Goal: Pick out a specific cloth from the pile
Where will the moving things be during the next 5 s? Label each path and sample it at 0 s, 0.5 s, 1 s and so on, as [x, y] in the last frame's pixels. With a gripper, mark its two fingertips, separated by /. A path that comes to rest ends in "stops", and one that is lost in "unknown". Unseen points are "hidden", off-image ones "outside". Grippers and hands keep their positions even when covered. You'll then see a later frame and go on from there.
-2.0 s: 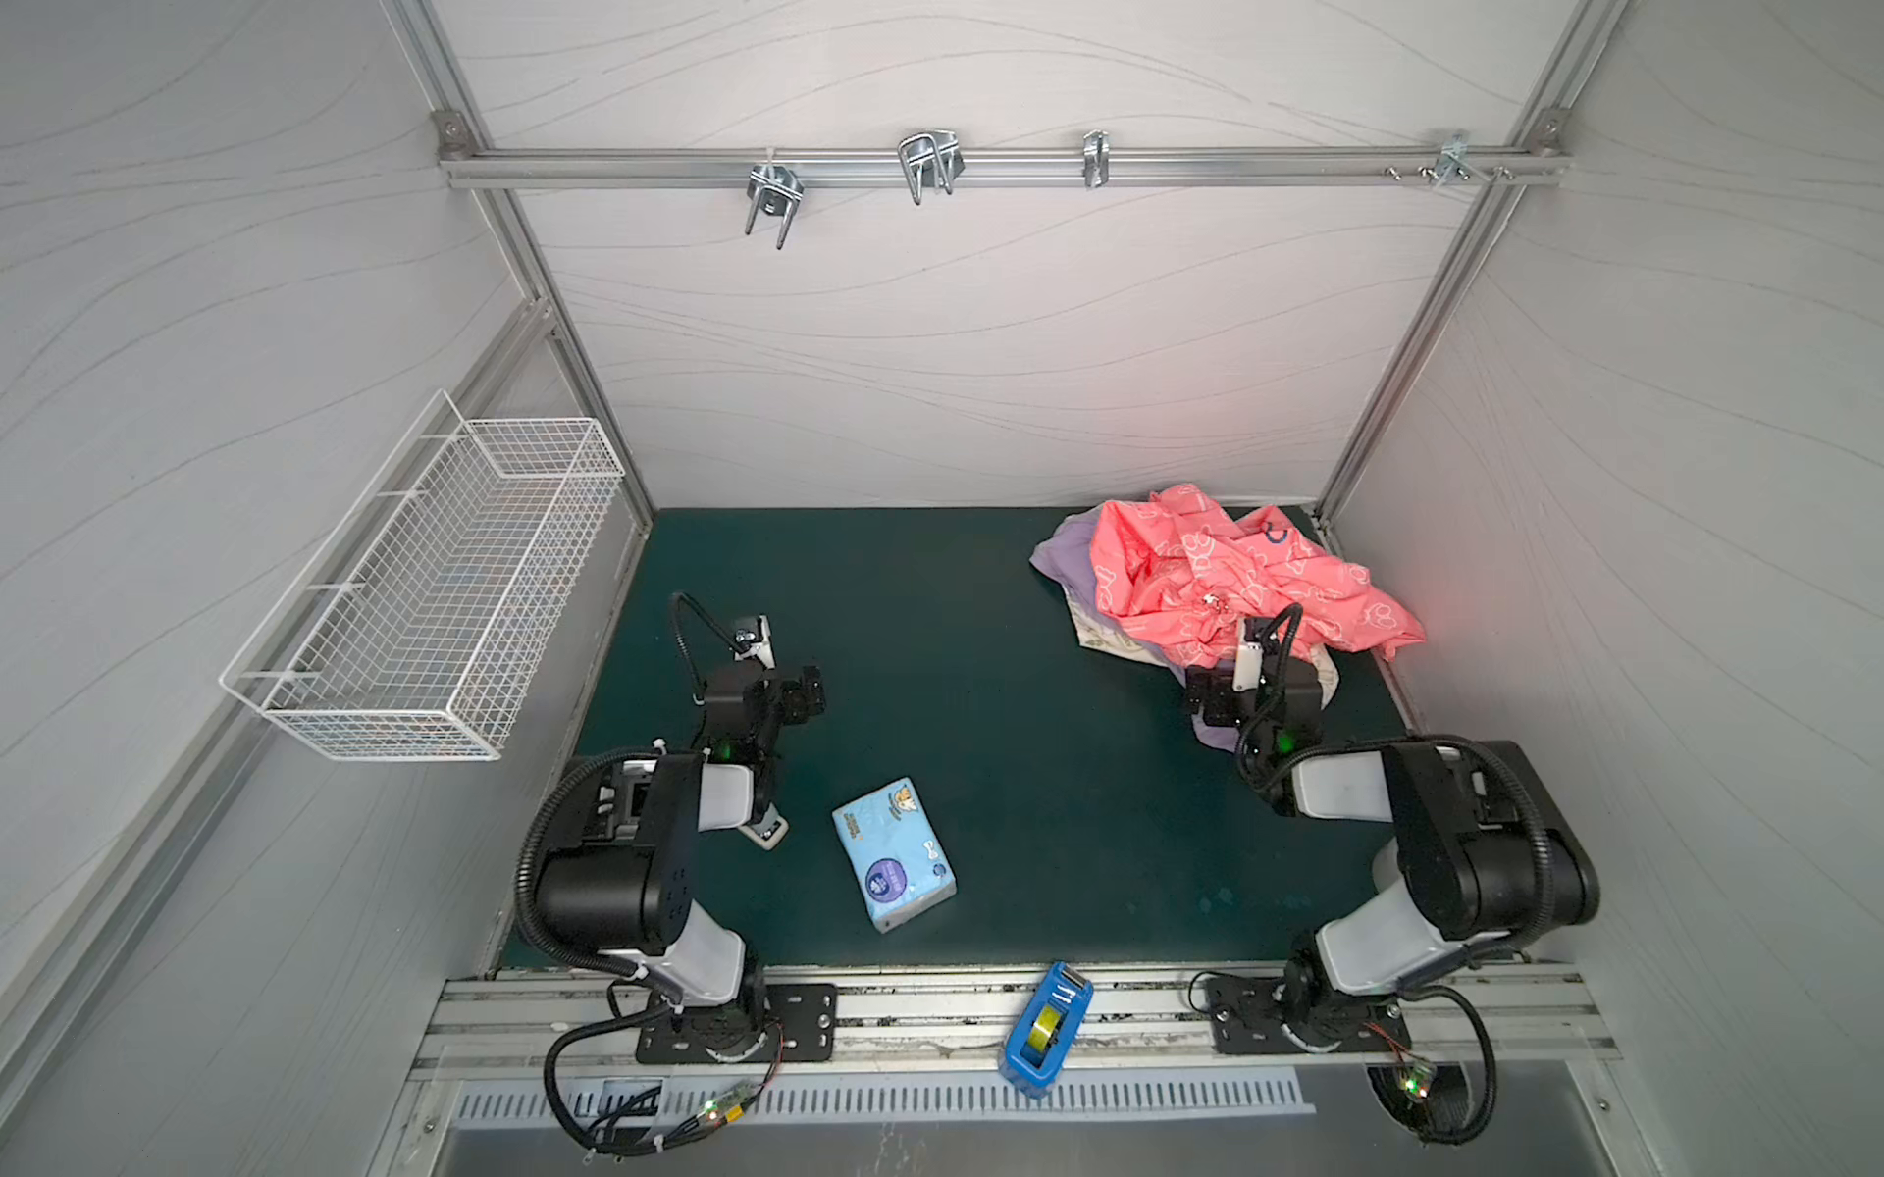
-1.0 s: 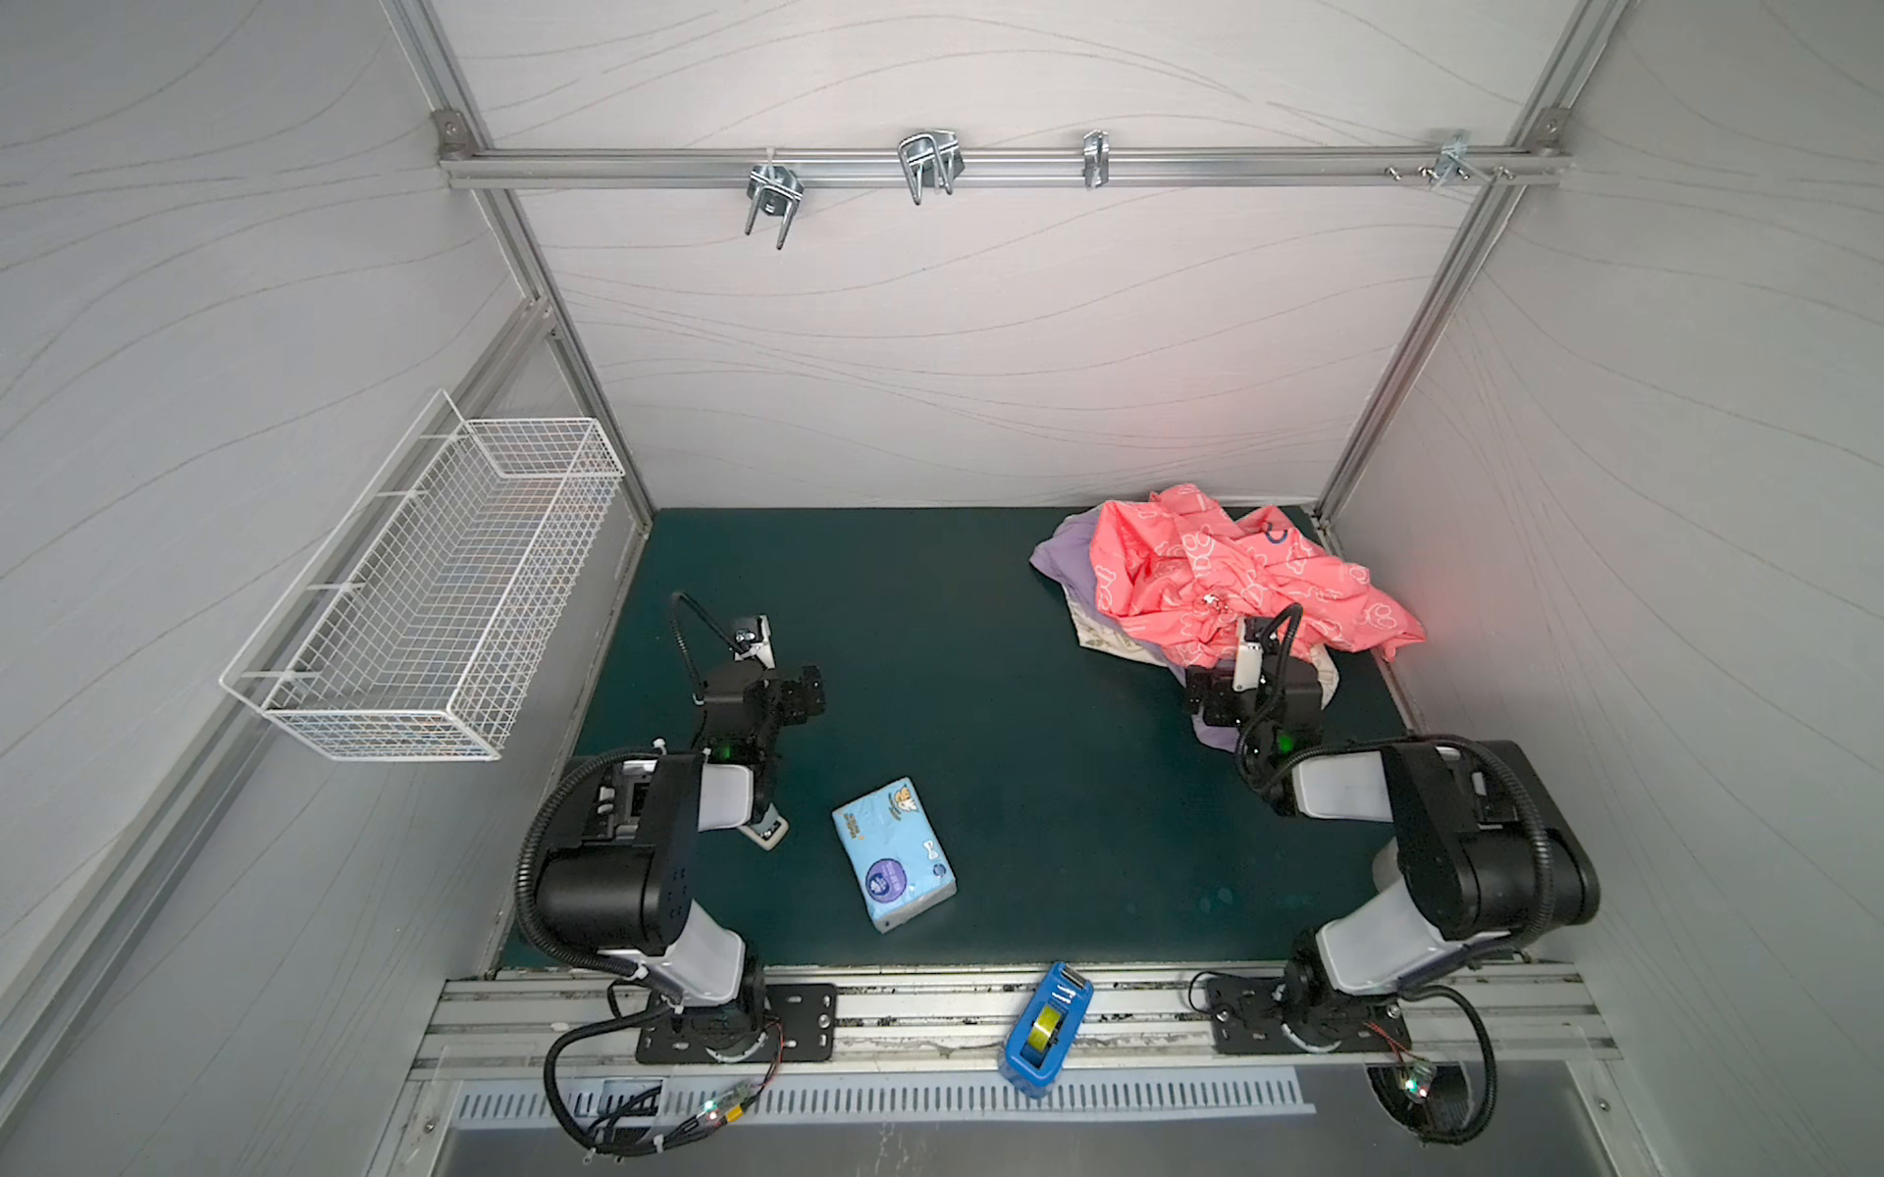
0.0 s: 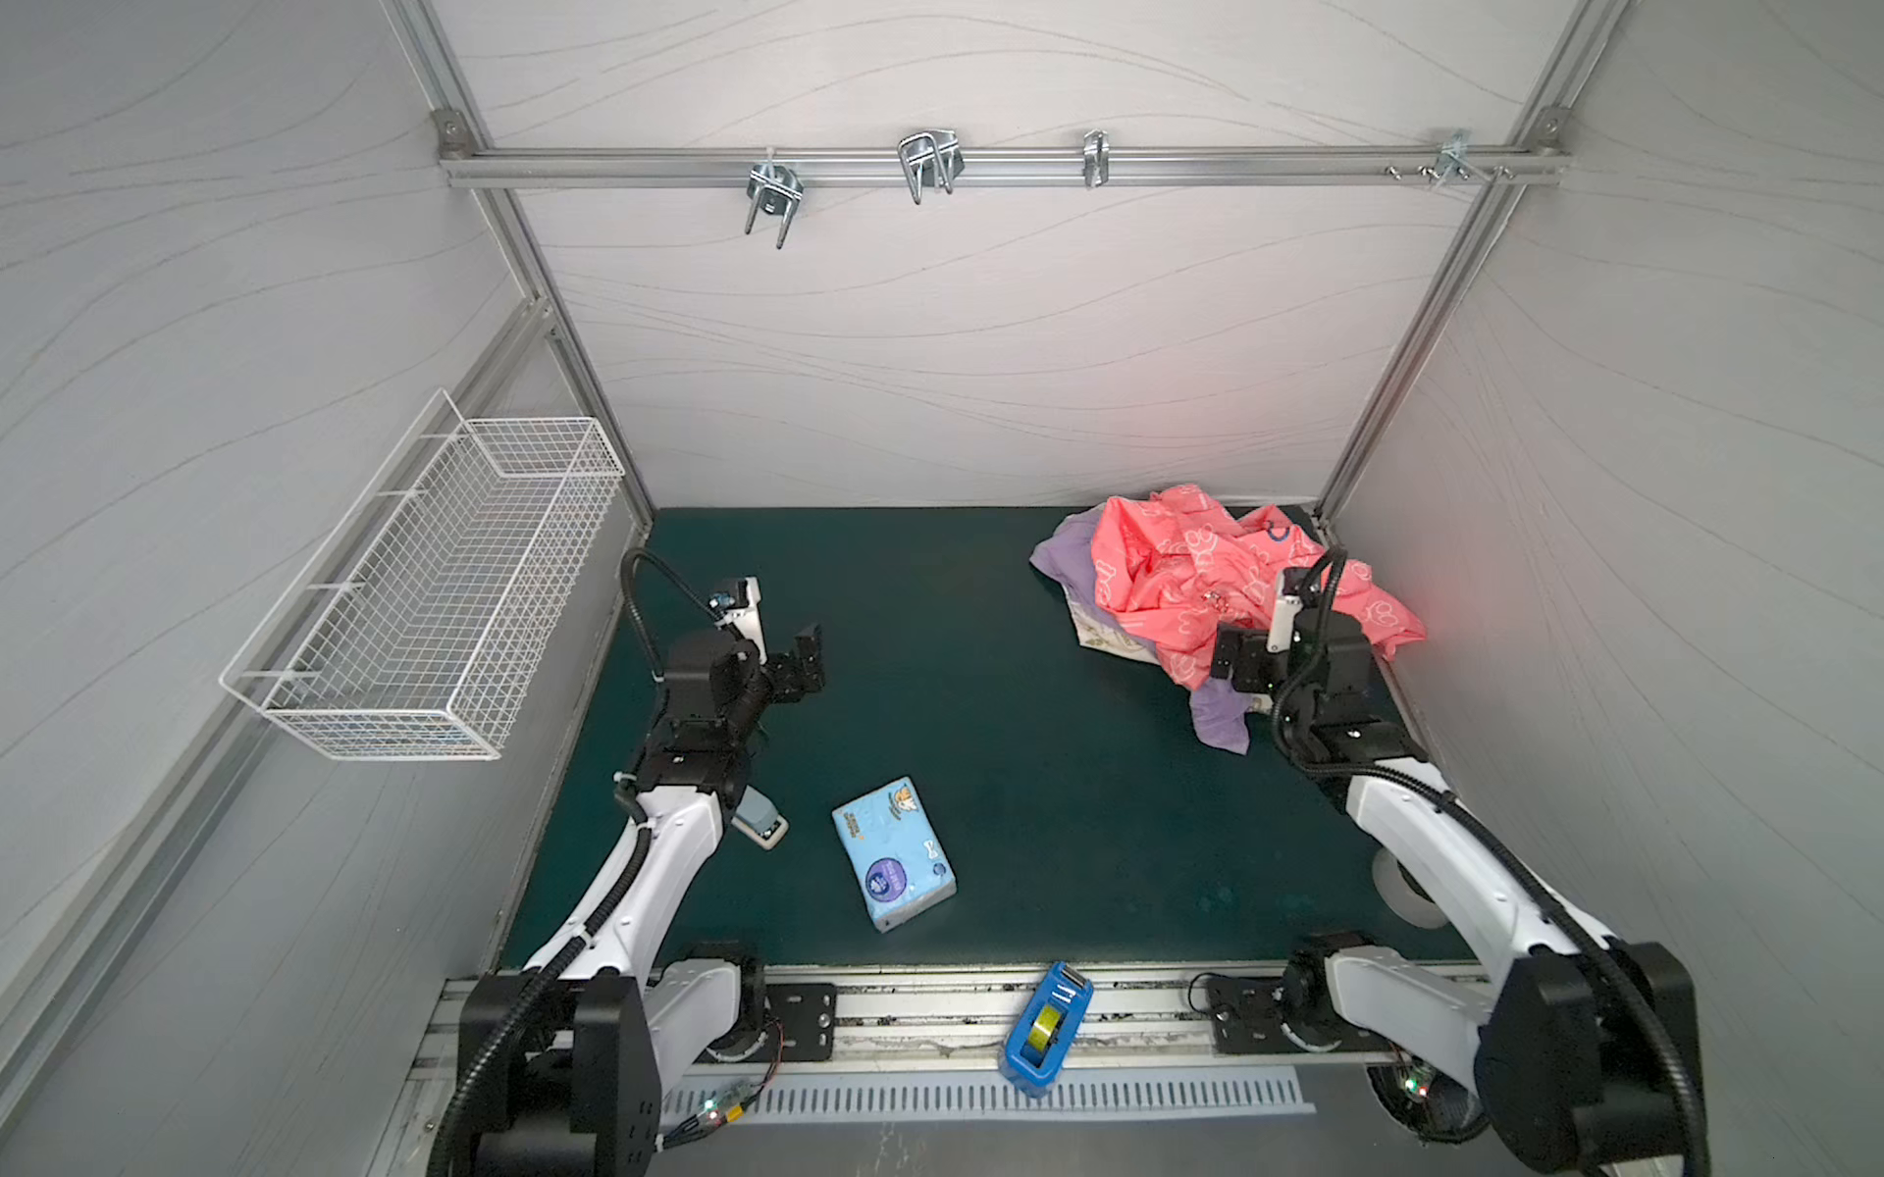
purple cloth: [1136, 615] [1136, 615] [1136, 615] [1136, 615] [1136, 615] [1136, 615] [1136, 615] [1136, 615] [1145, 609] [1151, 577] [1156, 545]
left gripper: [765, 627]/[815, 627] [868, 668]/[894, 681] [896, 681]/[919, 706] stops
right gripper: [1219, 630]/[1257, 621] [1094, 590]/[1122, 574] [1010, 557]/[1038, 544] [1004, 559]/[1033, 547] [1027, 583]/[1051, 568] [1030, 580]/[1048, 568] [1035, 575]/[1046, 568] [1036, 562]/[1045, 556] [1069, 509]/[1078, 506] [1133, 435]/[1139, 429] [1166, 384]/[1172, 376]

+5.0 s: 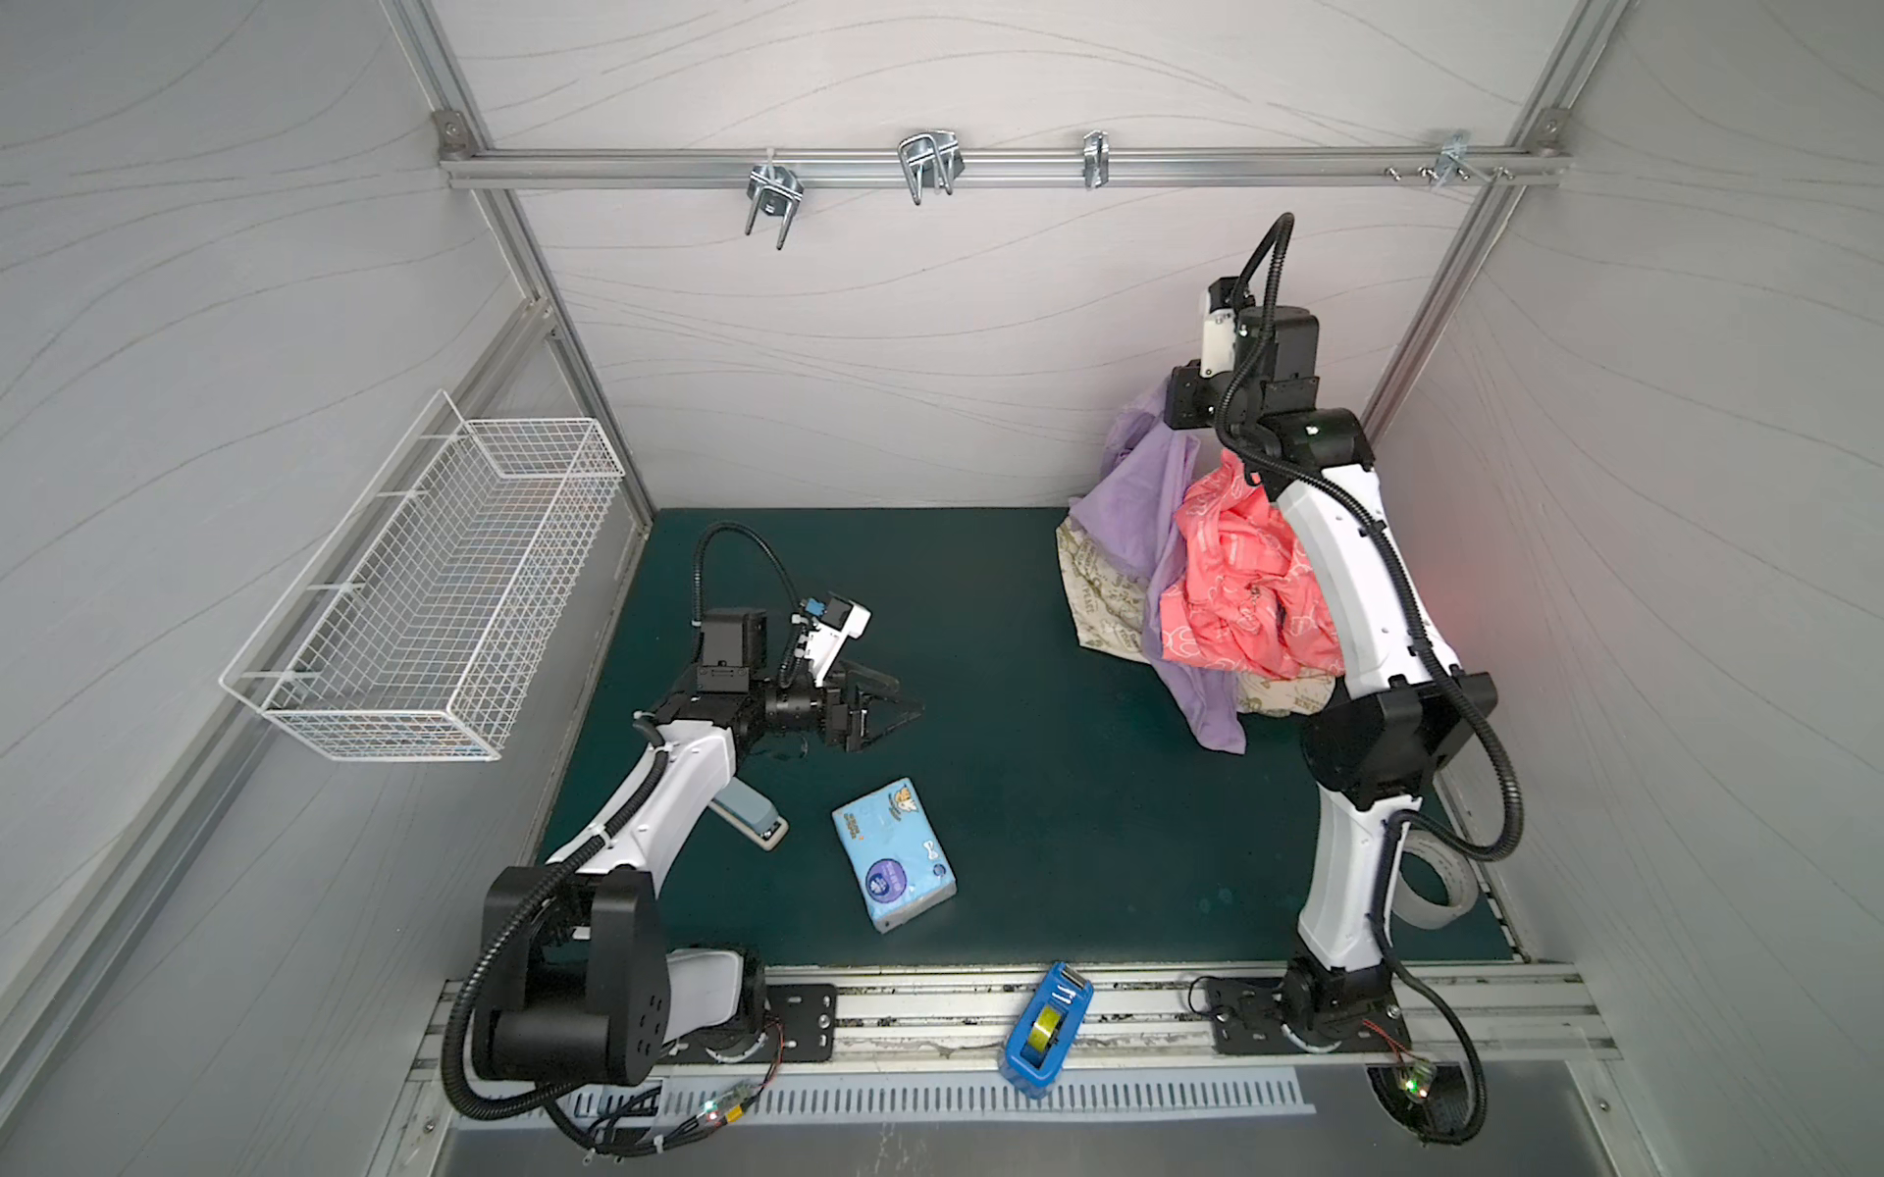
purple cloth: [1157, 550] [1140, 477] [1097, 453] [993, 502] [954, 547] [963, 626] [963, 659] [963, 662] [906, 655] [840, 645] [821, 644]
right gripper: [1166, 391]/[1172, 383] [1173, 288]/[1179, 280] [1102, 239]/[1110, 230] [1006, 251]/[1015, 242] [954, 312]/[960, 303] [943, 490]/[949, 481] [990, 580]/[993, 571] [997, 624]/[999, 612] [941, 630]/[942, 619] [881, 624]/[881, 612] [868, 614]/[872, 599]

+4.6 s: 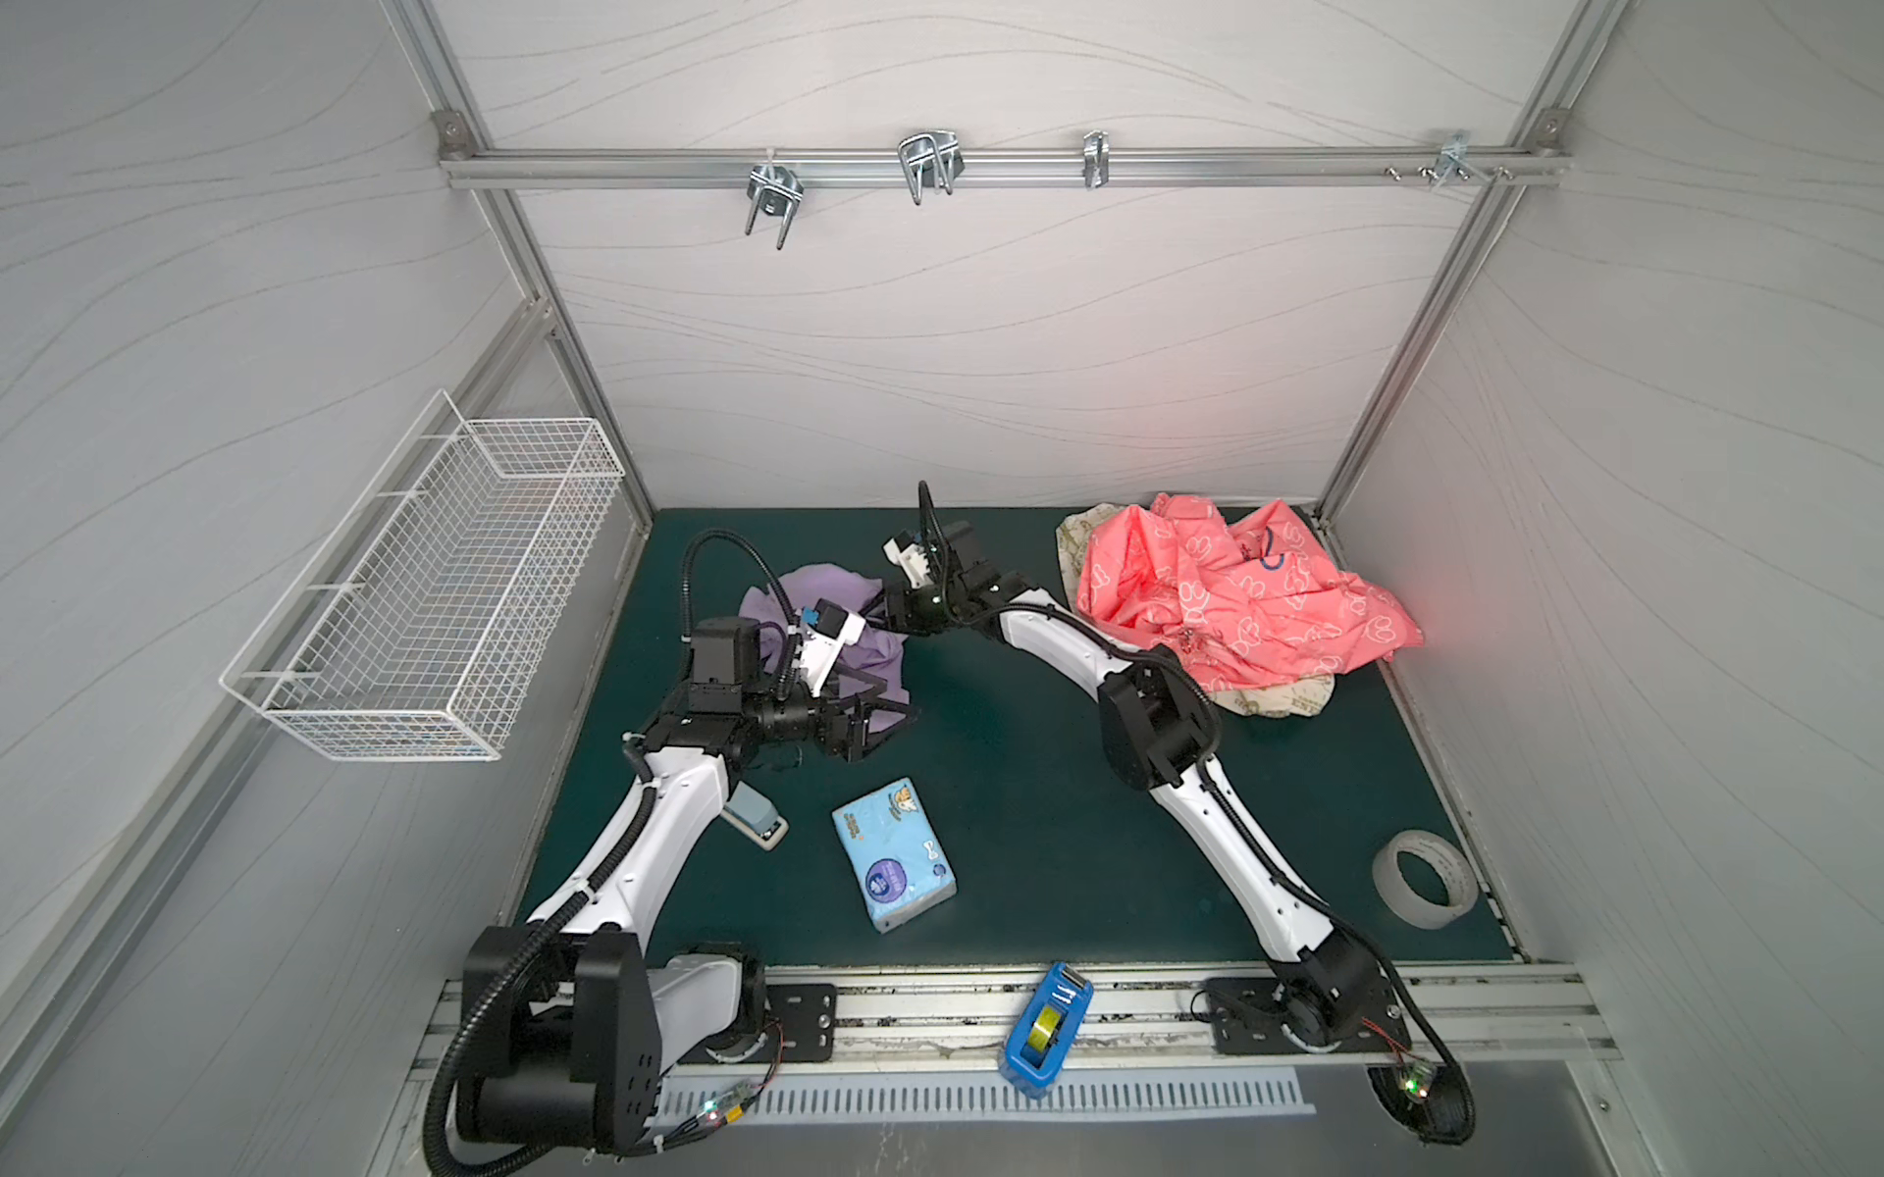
left gripper: [886, 683]/[918, 712] [888, 686]/[920, 714] [889, 689]/[922, 715] [892, 694]/[924, 718] [838, 695]/[878, 697] [767, 695]/[812, 694] [751, 683]/[795, 680] [753, 687]/[797, 684] [762, 673]/[806, 673] stops
right gripper: [866, 618]/[866, 606] [869, 613]/[873, 597] [885, 611]/[896, 591] [992, 627]/[1018, 606] [1157, 637]/[1193, 626] [1210, 681]/[1248, 673] [1223, 674]/[1262, 668] [1215, 674]/[1253, 666] [1198, 680]/[1236, 671] [1180, 671]/[1218, 665] [1177, 665]/[1216, 659]

